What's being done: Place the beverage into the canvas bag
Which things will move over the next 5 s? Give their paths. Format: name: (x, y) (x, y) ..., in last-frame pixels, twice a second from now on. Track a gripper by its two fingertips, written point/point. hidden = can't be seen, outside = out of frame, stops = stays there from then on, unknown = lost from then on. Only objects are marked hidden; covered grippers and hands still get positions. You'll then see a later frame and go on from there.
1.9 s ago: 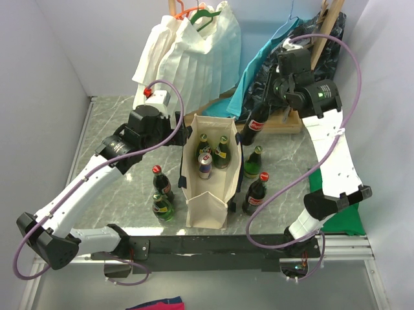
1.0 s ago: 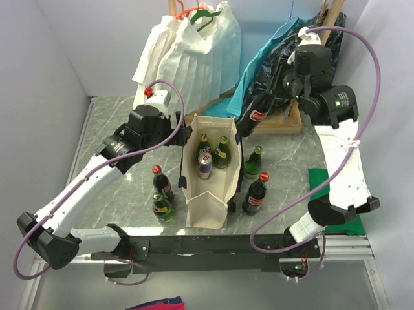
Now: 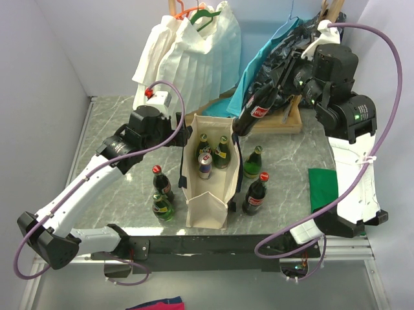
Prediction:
cola bottle with red cap: (256, 108) (251, 108) (245, 114) (239, 130) (237, 139) (234, 138) (231, 139) (229, 143) (228, 146) (227, 149) (226, 152)
robot's left gripper: (165, 131)/(188, 134) (166, 131)/(189, 133) (166, 131)/(189, 133) (166, 133)/(188, 135) (166, 132)/(189, 135) (172, 122)/(194, 126) (174, 116)/(196, 121) (181, 112)/(202, 116) (183, 115)/(204, 120) (168, 131)/(189, 138) (173, 158)/(188, 163)
robot's right gripper: (272, 71)/(281, 73) (270, 66)/(279, 68) (259, 71)/(267, 72) (241, 93)/(249, 92) (237, 105)/(246, 104) (232, 105)/(241, 103) (230, 108)/(238, 106) (227, 112)/(235, 110) (226, 115)/(234, 113) (225, 117)/(233, 116) (224, 119)/(232, 118)

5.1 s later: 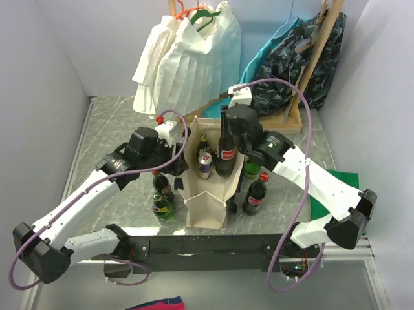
cola bottle with red cap: (226, 153) (223, 158) (222, 161) stops
robot's left gripper: (174, 162)/(188, 167) (177, 166)/(184, 169) (177, 165)/(185, 168) (179, 163)/(187, 166) (178, 162)/(187, 166) (177, 159)/(186, 163) (174, 157)/(184, 161) (169, 153)/(182, 158) (162, 145)/(183, 151) (159, 143)/(181, 148) (157, 142)/(179, 146)
robot's right gripper: (224, 120)/(231, 119) (221, 129)/(229, 128) (220, 131)/(228, 130) (221, 133)/(228, 131) (221, 133)/(228, 132) (219, 128)/(231, 126) (219, 125)/(233, 124) (219, 119)/(236, 118) (228, 132)/(248, 132) (243, 140)/(264, 142) (253, 139)/(272, 144)

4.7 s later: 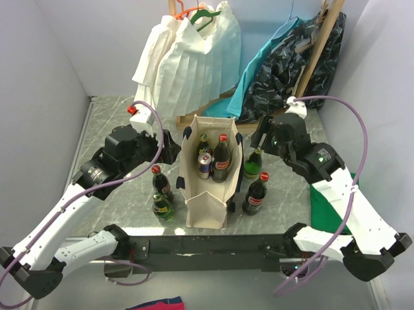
green glass bottle: (253, 164) (253, 164) (253, 164) (253, 164) (253, 164) (253, 164) (254, 157) (256, 150) (259, 147) (261, 148) (263, 148)
robot's left gripper: (158, 142)/(180, 147) (156, 142)/(179, 146) (156, 145)/(178, 149) (157, 145)/(179, 149) (157, 145)/(179, 149) (157, 145)/(179, 149) (157, 145)/(179, 149) (157, 147)/(179, 151) (156, 151)/(179, 156) (158, 159)/(179, 163) (175, 168)/(189, 173)
robot's right gripper: (253, 137)/(272, 142) (253, 140)/(272, 145) (253, 147)/(267, 151) (252, 149)/(264, 152) (253, 149)/(262, 151) (255, 150)/(262, 152) (256, 150)/(263, 151) (258, 136)/(265, 138) (261, 134)/(269, 135) (263, 133)/(271, 135) (264, 133)/(272, 134)

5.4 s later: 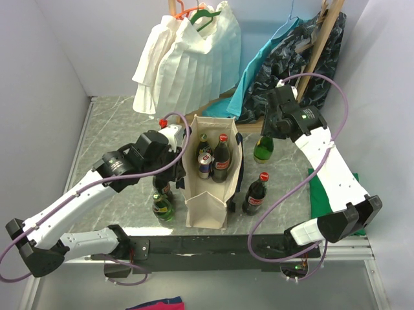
green glass bottle: (264, 147) (266, 146) (268, 139) (270, 130) (266, 129) (254, 135) (238, 141) (225, 149) (214, 161) (204, 170) (201, 170)
robot's left gripper: (180, 172)/(185, 173) (181, 173)/(181, 173) (180, 173)/(180, 173) (181, 173)/(181, 173) (186, 176)/(186, 176) (188, 177)/(188, 177) (183, 177)/(183, 177) (178, 177)/(178, 177) (176, 178)/(176, 178) (177, 178)/(177, 178) (176, 176)/(179, 177)
robot's right gripper: (266, 132)/(274, 134) (267, 132)/(275, 133) (270, 123)/(278, 124) (275, 112)/(284, 113) (275, 106)/(283, 107) (262, 110)/(270, 110) (239, 119)/(247, 117) (221, 127)/(229, 124) (204, 145)/(212, 141) (198, 160)/(205, 156) (194, 158)/(201, 155)

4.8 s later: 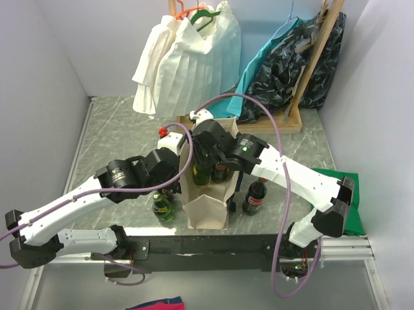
green glass bottle: (202, 170) (199, 169) (200, 173) (201, 177) stops
robot's left gripper: (176, 176)/(179, 177) (176, 176)/(180, 178) (171, 175)/(184, 179) (170, 174)/(185, 179) (169, 171)/(186, 176) (170, 170)/(186, 175) (169, 170)/(186, 175) (169, 170)/(186, 175) (170, 169)/(187, 174) (165, 166)/(184, 171) (146, 161)/(172, 163)
robot's right gripper: (195, 158)/(202, 155) (191, 156)/(198, 153) (193, 161)/(200, 158) (194, 164)/(201, 161) (194, 165)/(201, 163) (194, 165)/(200, 162) (194, 165)/(201, 162) (190, 163)/(200, 159) (191, 161)/(201, 157) (195, 149)/(207, 146) (212, 132)/(230, 130)

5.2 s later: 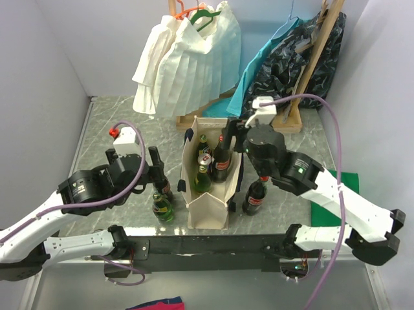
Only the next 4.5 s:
robot's left gripper: (136, 165)/(162, 164) (122, 171)/(149, 165) (128, 167)/(154, 161) (144, 161)/(170, 161) (147, 167)/(169, 168) (149, 170)/(168, 171) (150, 172)/(168, 172) (151, 171)/(166, 172) (154, 171)/(162, 171) (153, 170)/(161, 170)
robot's right gripper: (223, 129)/(246, 127) (235, 128)/(261, 128) (235, 129)/(261, 129) (236, 128)/(262, 129) (236, 128)/(262, 129) (233, 131)/(259, 131) stops

